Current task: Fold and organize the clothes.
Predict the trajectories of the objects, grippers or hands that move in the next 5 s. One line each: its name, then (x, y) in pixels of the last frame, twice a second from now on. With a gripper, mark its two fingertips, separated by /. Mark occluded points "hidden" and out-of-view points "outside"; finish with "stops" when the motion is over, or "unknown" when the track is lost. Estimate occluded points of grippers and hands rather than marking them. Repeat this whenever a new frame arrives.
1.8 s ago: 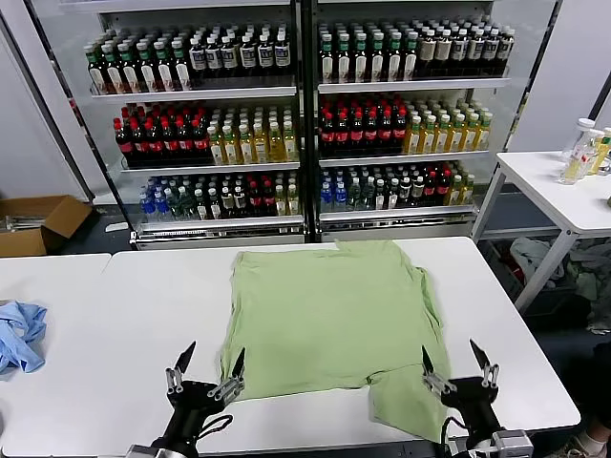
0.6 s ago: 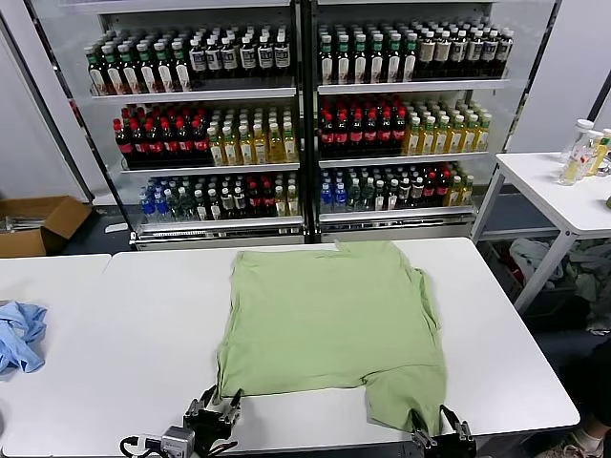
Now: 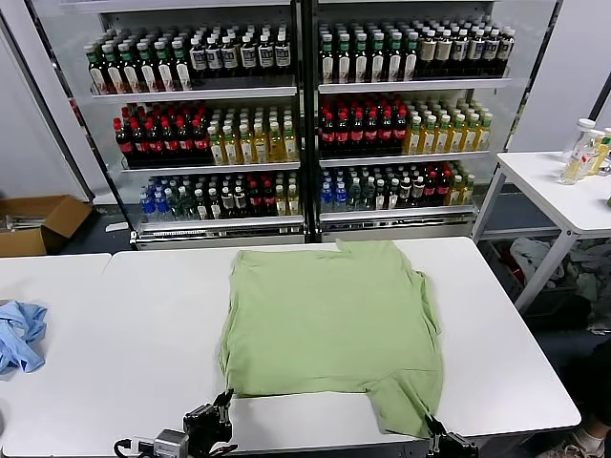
light green shirt: (338, 328) (335, 320) (334, 306) (333, 298) (332, 297) (331, 297) (330, 297) (330, 297) (329, 309) (328, 322) (325, 340)
robot's left gripper: (230, 384)/(232, 385) (226, 363)/(228, 364) (232, 342)/(234, 343) (232, 322)/(234, 322) (233, 315)/(238, 316) (217, 323)/(244, 329) (220, 329)/(242, 333) (230, 335)/(233, 336) (226, 342)/(227, 342) (216, 358)/(218, 359) (202, 384)/(204, 384)
robot's right gripper: (434, 410)/(431, 410) (448, 364)/(445, 364) (444, 318)/(441, 319) (426, 290)/(423, 290) (417, 285)/(409, 288) (443, 307)/(414, 316) (443, 328)/(416, 333) (424, 335)/(419, 336) (423, 343)/(420, 343) (429, 366)/(425, 367) (439, 379)/(426, 383)

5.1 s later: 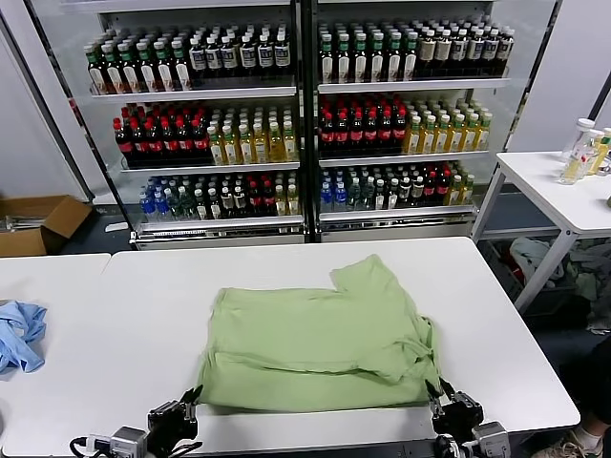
robot's left gripper: (197, 383)/(201, 384) (183, 353)/(211, 360) (184, 319)/(221, 326) (206, 299)/(240, 303) (212, 291)/(244, 293) (222, 291)/(244, 292) (235, 299)/(239, 299) (229, 297)/(231, 297) (220, 295)/(226, 295) (211, 296)/(237, 299) (220, 299)/(237, 301)
robot's right gripper: (443, 374)/(425, 379) (459, 337)/(418, 344) (446, 301)/(408, 305) (423, 276)/(389, 278) (403, 265)/(372, 267) (392, 272)/(369, 273) (382, 279)/(376, 279) (377, 274)/(375, 274) (379, 265)/(376, 266) stops

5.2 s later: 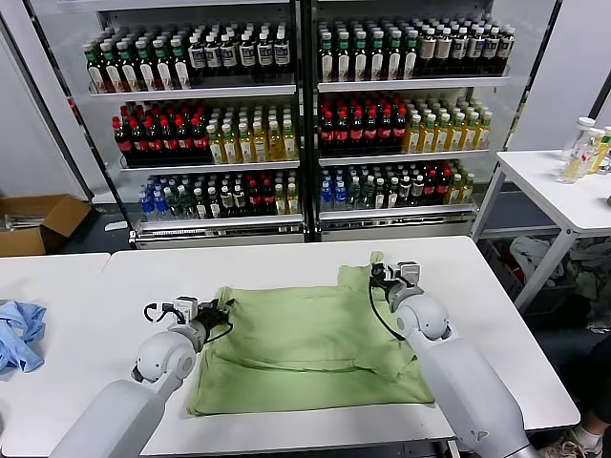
light green shirt: (322, 346) (320, 345) (321, 345) (321, 354) (320, 364) (318, 367) (316, 366) (314, 365) (281, 362) (253, 355) (267, 351)
robot's left gripper: (224, 301)/(234, 302) (231, 300)/(232, 300) (230, 295)/(232, 295) (228, 314)/(230, 314) (227, 345)/(229, 345) (211, 346)/(228, 349) (194, 359)/(230, 361) (204, 363)/(217, 364) (180, 358)/(182, 358) (143, 322)/(145, 322) (218, 307)/(220, 306)
robot's right gripper: (376, 266)/(374, 266) (383, 262)/(381, 262) (397, 263)/(395, 264) (412, 292)/(410, 293) (423, 327)/(420, 327) (434, 337)/(410, 339) (440, 341)/(401, 344) (441, 338)/(401, 340) (441, 330)/(401, 333) (439, 327)/(399, 331) (440, 325)/(401, 329)

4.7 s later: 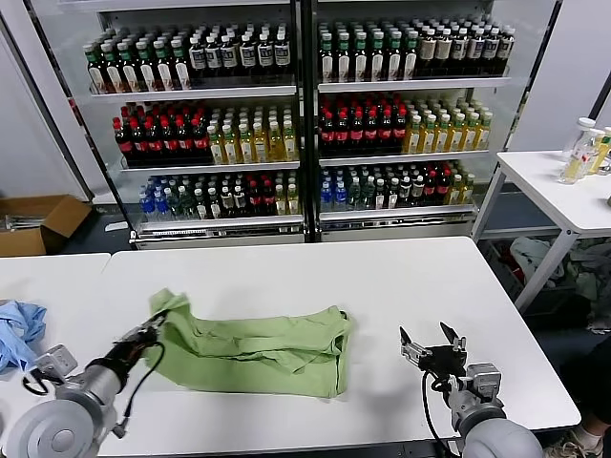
light green shirt: (249, 351) (279, 350) (288, 352) (289, 353) (289, 353) (289, 353) (294, 353) (260, 344) (198, 328) (136, 313) (177, 317)
robot's left gripper: (172, 309)/(174, 308) (246, 310)/(248, 309) (293, 320)/(295, 319) (307, 322)/(325, 318) (244, 320)/(275, 317) (223, 335)/(257, 334) (241, 343)/(260, 340) (253, 339)/(255, 338) (219, 321)/(221, 320) (112, 280)/(115, 279) (175, 289)/(178, 290)
robot's right gripper: (440, 326)/(400, 330) (441, 323)/(402, 327) (437, 321)/(399, 325) (434, 317)/(397, 321) (432, 314)/(394, 318) (434, 314)/(395, 318) (435, 314)/(396, 318) (437, 314)/(398, 319) (436, 312)/(397, 317) (435, 309)/(396, 314) (441, 310)/(401, 315)

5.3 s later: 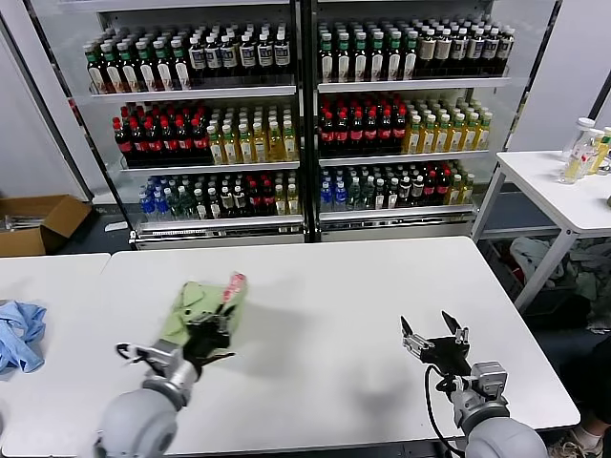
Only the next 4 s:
light green shirt: (201, 319) (236, 325) (244, 330) (244, 330) (245, 329) (245, 326) (303, 306) (316, 303) (316, 303)
robot's left gripper: (232, 299)/(235, 299) (282, 304)/(292, 307) (273, 291)/(302, 297) (177, 288)/(215, 287) (144, 298)/(184, 293) (140, 301)/(180, 295) (148, 303)/(188, 299) (163, 302)/(203, 301) (171, 302)/(212, 303)
robot's right gripper: (441, 315)/(401, 320) (441, 314)/(402, 319) (426, 312)/(388, 316) (357, 312)/(322, 315) (306, 315)/(276, 316) (294, 309)/(283, 310) (340, 288)/(337, 289) (385, 266)/(366, 271) (417, 279)/(380, 286)

